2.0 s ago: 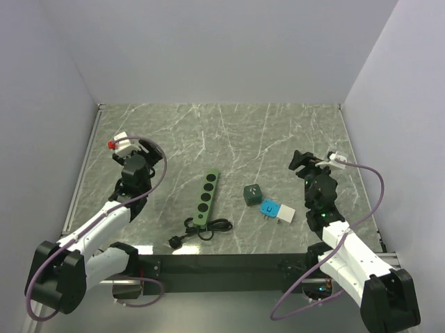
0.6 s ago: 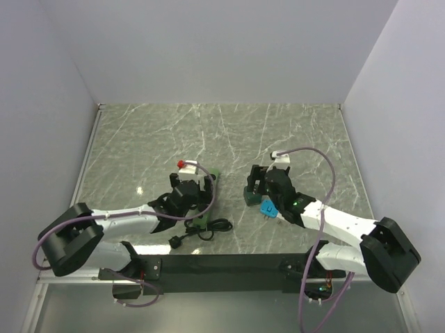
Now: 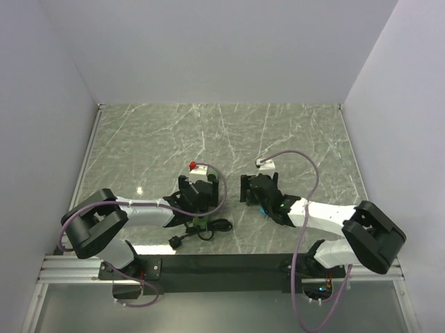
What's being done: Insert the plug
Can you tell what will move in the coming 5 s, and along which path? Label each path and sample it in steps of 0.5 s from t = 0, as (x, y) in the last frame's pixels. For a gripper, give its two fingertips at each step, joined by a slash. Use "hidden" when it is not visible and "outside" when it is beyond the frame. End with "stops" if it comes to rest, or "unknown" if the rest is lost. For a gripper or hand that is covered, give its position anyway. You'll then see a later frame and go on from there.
dark green cube plug: (252, 194) hidden hidden hidden (227, 173) (226, 174) (225, 175) (224, 169) (223, 161) (221, 155) (221, 155)
robot's left gripper: (193, 189)/(215, 192) (204, 188)/(216, 190) (208, 185)/(218, 187) (202, 170)/(224, 177) (215, 172)/(233, 187) (219, 171)/(237, 187) (226, 169)/(237, 179) (229, 174)/(240, 186) (226, 169)/(239, 178) (214, 149)/(226, 149) (216, 152)/(226, 148)
robot's right gripper: (242, 189)/(262, 187) (242, 189)/(258, 187) (246, 174)/(261, 174) (239, 162)/(253, 161) (222, 165)/(231, 163) (219, 169)/(226, 166) (218, 171)/(224, 169) (223, 160)/(235, 154) (248, 147)/(265, 138) (234, 168)/(254, 154) (217, 175)/(239, 160)

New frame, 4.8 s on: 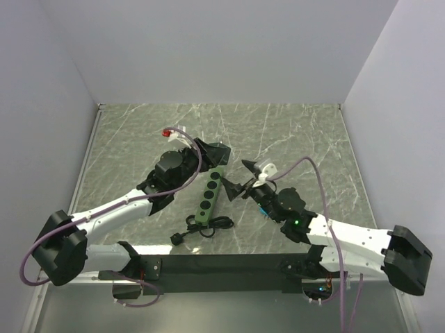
dark green cube plug: (220, 154) (221, 156) (222, 157) (222, 157) (221, 158) (223, 158) (221, 159) (226, 166) (234, 169) (240, 172) (241, 172)
robot's left gripper: (215, 152)/(226, 149) (218, 156)/(227, 151) (218, 158)/(227, 153) (218, 158)/(227, 152) (218, 160)/(227, 153) (217, 159)/(226, 152) (214, 162)/(222, 155) (217, 168)/(229, 163) (230, 165)/(243, 161) (230, 167)/(243, 164) (228, 169)/(249, 166)
robot's right gripper: (221, 175)/(241, 160) (214, 172)/(238, 158) (215, 170)/(239, 156) (213, 176)/(234, 162) (215, 171)/(231, 160) (228, 163)/(228, 163) (237, 159)/(237, 159) (243, 163)/(243, 163) (248, 164)/(248, 164) (254, 163)/(254, 163) (254, 164)/(254, 164)

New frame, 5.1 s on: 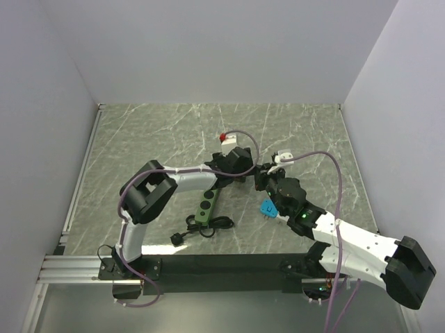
dark green cube plug: (241, 172) (241, 172) (241, 172) hidden hidden (238, 166) (227, 184) (224, 188) (224, 186) (224, 185) (221, 182)
robot's left gripper: (229, 170)/(250, 167) (209, 157)/(229, 152) (185, 160)/(206, 154) (178, 162)/(198, 155) (176, 161)/(196, 155) (179, 163)/(199, 162) (198, 167)/(212, 171) (207, 176)/(217, 181) (216, 185)/(225, 191) (222, 187)/(227, 190) (221, 182)/(226, 185)
robot's right gripper: (253, 165)/(255, 165) (238, 168)/(257, 167) (228, 169)/(249, 171) (229, 167)/(250, 170) (232, 168)/(247, 169) (229, 165)/(244, 158) (218, 192)/(226, 177) (216, 195)/(223, 180) (216, 197)/(222, 181) (217, 197)/(224, 180) (217, 192)/(225, 175)

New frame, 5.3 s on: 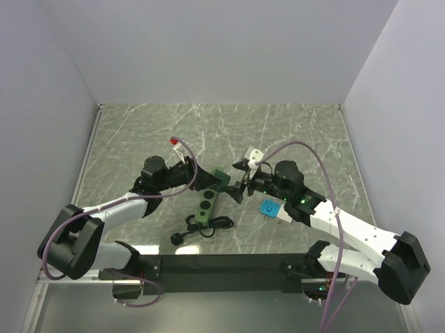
dark green cube plug: (220, 180) (217, 177) (215, 170) (212, 168) (215, 170) (218, 172) (220, 174) (221, 175) (223, 175) (226, 177) (232, 173)
robot's left gripper: (216, 178)/(221, 180) (213, 173)/(218, 174) (212, 167)/(215, 169) (207, 162)/(210, 168) (209, 162)/(212, 171) (216, 164)/(218, 173) (218, 165)/(220, 175) (218, 166)/(219, 176) (221, 166)/(222, 176) (225, 169)/(225, 177) (224, 168)/(225, 177)
robot's right gripper: (220, 186)/(232, 165) (227, 176)/(241, 158) (222, 177)/(234, 162) (224, 177)/(229, 161) (223, 175)/(225, 161) (220, 183)/(221, 171) (221, 187)/(222, 175) (223, 187)/(224, 171) (223, 187)/(225, 169) (222, 185)/(224, 167) (222, 182)/(224, 167)

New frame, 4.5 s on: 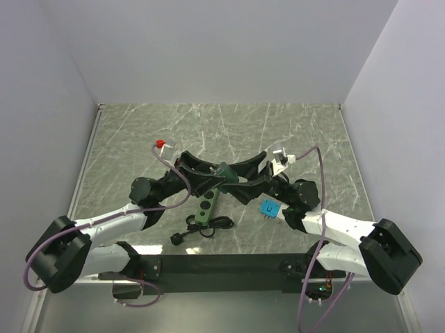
dark green cube plug: (226, 177) (232, 173) (236, 169) (236, 168) (240, 164) (246, 162) (254, 166) (260, 166) stops
green power strip with black cord: (208, 196) (208, 196) (208, 196) (208, 196) (208, 196) (208, 196) (208, 196) (210, 193) (201, 182) (189, 173) (188, 173)
robot's left gripper: (225, 169)/(225, 177) (224, 168)/(225, 177) (211, 157)/(220, 170) (193, 165)/(207, 172) (190, 189)/(200, 190) (199, 192)/(213, 194) (205, 186)/(223, 188) (204, 189)/(213, 191) (182, 173)/(193, 170) (178, 171)/(187, 165) (183, 178)/(199, 172)
robot's right gripper: (222, 185)/(224, 167) (222, 182)/(224, 167) (236, 173)/(241, 156) (231, 170)/(239, 157) (235, 161)/(246, 153) (241, 159)/(253, 151) (250, 163)/(261, 155) (257, 164)/(268, 156) (258, 163)/(269, 155) (258, 164)/(268, 156) (256, 166)/(266, 158)

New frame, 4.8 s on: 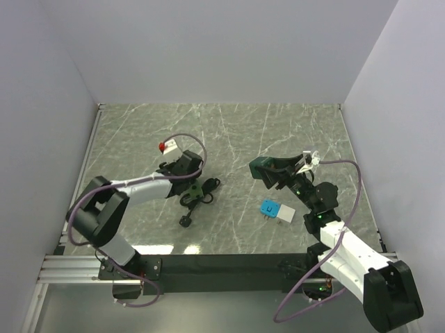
dark green cube plug: (261, 168) (260, 168) (260, 169) (260, 169) (260, 169) (261, 169) (261, 169) (261, 169) (261, 169) (266, 167) (268, 156)
green power strip with black cord: (188, 173) (188, 173) (188, 173) (190, 174) (192, 176) (192, 176) (192, 175) (192, 173) (210, 167) (222, 163) (225, 162)
robot's left gripper: (178, 175)/(193, 168) (184, 189)/(198, 185) (186, 201)/(203, 200) (187, 206)/(203, 206) (184, 209)/(201, 210) (183, 214)/(199, 214) (181, 208)/(196, 207) (194, 206)/(197, 206) (229, 190)/(232, 190) (246, 175)/(257, 175) (234, 171)/(247, 172)
robot's right gripper: (256, 165)/(266, 157) (255, 166)/(265, 158) (255, 166)/(265, 159) (255, 166)/(265, 159) (256, 166)/(266, 158) (256, 166)/(266, 158) (256, 167)/(266, 158) (256, 167)/(266, 159) (256, 167)/(267, 159) (261, 165)/(273, 158) (265, 150)/(278, 146)

